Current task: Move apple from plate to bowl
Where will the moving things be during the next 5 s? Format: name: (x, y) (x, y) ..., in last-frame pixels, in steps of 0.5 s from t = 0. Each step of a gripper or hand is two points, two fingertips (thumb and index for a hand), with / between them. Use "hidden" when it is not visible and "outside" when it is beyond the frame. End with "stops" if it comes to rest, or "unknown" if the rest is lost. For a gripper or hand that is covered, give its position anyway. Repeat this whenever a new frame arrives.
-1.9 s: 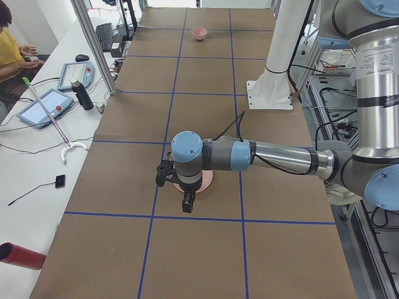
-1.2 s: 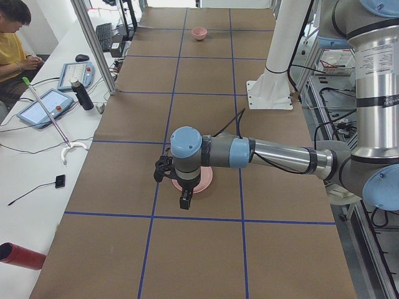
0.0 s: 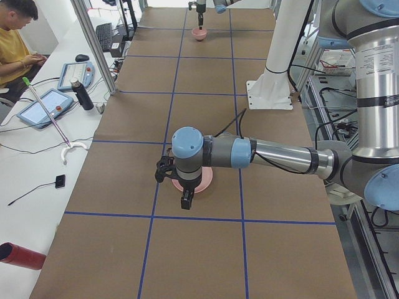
small pink bowl: (199, 34) (198, 34) (197, 34) (196, 47) (195, 62) (194, 76) (196, 82) (197, 87) stops
human hand on the left: (38, 56)/(44, 58) (38, 57)/(43, 60) (37, 58)/(43, 61) (37, 58)/(43, 61) (37, 57)/(43, 60) (38, 57)/(43, 59) (38, 56)/(44, 59) (40, 55)/(46, 58) (47, 52)/(52, 54) (54, 49)/(58, 51) (57, 49)/(61, 49)
robot's left gripper: (188, 206)/(194, 184) (188, 206)/(194, 185) (188, 206)/(194, 184) (188, 206)/(194, 184) (188, 207)/(194, 185) (188, 207)/(194, 185) (188, 207)/(194, 185) (188, 207)/(194, 185) (188, 207)/(194, 185) (184, 203)/(190, 182) (168, 191)/(177, 171)
robot's right gripper: (200, 32)/(199, 29) (201, 32)/(201, 32) (198, 33)/(198, 32) (191, 37)/(191, 37) (193, 60)/(193, 60) (197, 73)/(197, 72) (199, 79)/(199, 79) (199, 82)/(199, 82) (197, 84)/(198, 82) (187, 69)/(190, 63) (174, 42)/(175, 36)

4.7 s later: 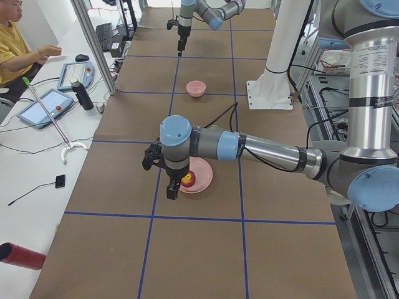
red-yellow apple: (188, 179) (188, 179) (188, 179) (188, 179) (188, 179) (188, 178) (189, 174) (189, 170) (189, 153) (189, 122) (188, 90)
human hand on the left: (57, 48)/(61, 50) (57, 49)/(60, 49) (51, 53)/(55, 52) (12, 79)/(13, 83) (13, 78)/(15, 83) (14, 78)/(17, 83) (14, 78)/(16, 83) (14, 79)/(16, 84) (18, 76)/(21, 80) (28, 68)/(31, 72) (37, 60)/(42, 63)
human hand on the right: (42, 59)/(47, 59) outside outside (46, 56)/(51, 57) (48, 54)/(52, 55) (49, 52)/(53, 53) (49, 51)/(53, 53) (49, 51)/(53, 53) (47, 52)/(52, 54) (44, 54)/(50, 56) (41, 56)/(47, 58)
robot's left gripper: (175, 197)/(182, 176) (164, 187)/(175, 167) (170, 179)/(178, 161) (180, 181)/(184, 164) (180, 185)/(184, 168) (182, 183)/(186, 167) (186, 185)/(190, 169) (187, 183)/(191, 170) (181, 158)/(185, 145) (177, 115)/(179, 104) (186, 92)/(186, 83)
robot's right gripper: (180, 57)/(183, 52) (172, 31)/(173, 26) (184, 16)/(182, 11) (190, 13)/(188, 8) (190, 13)/(188, 8) (190, 13)/(188, 8) (190, 13)/(189, 8) (190, 13)/(188, 8) (191, 13)/(189, 8) (194, 11)/(193, 6) (195, 11)/(194, 6)

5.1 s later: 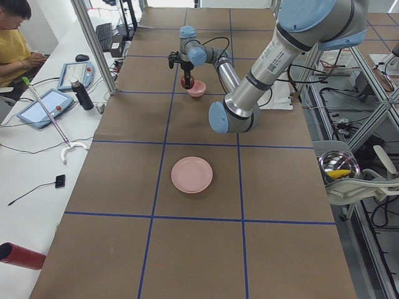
red-yellow apple: (188, 82) (193, 84) (195, 85) stops
robot's left gripper: (187, 89)/(187, 81) (193, 89)/(193, 82) (195, 91)/(195, 84) (195, 92)/(195, 84) (194, 93)/(194, 83) (194, 91)/(194, 81) (185, 103)/(189, 92) (167, 135)/(175, 123) (172, 195)/(182, 177) (182, 229)/(189, 207) (180, 228)/(187, 205)

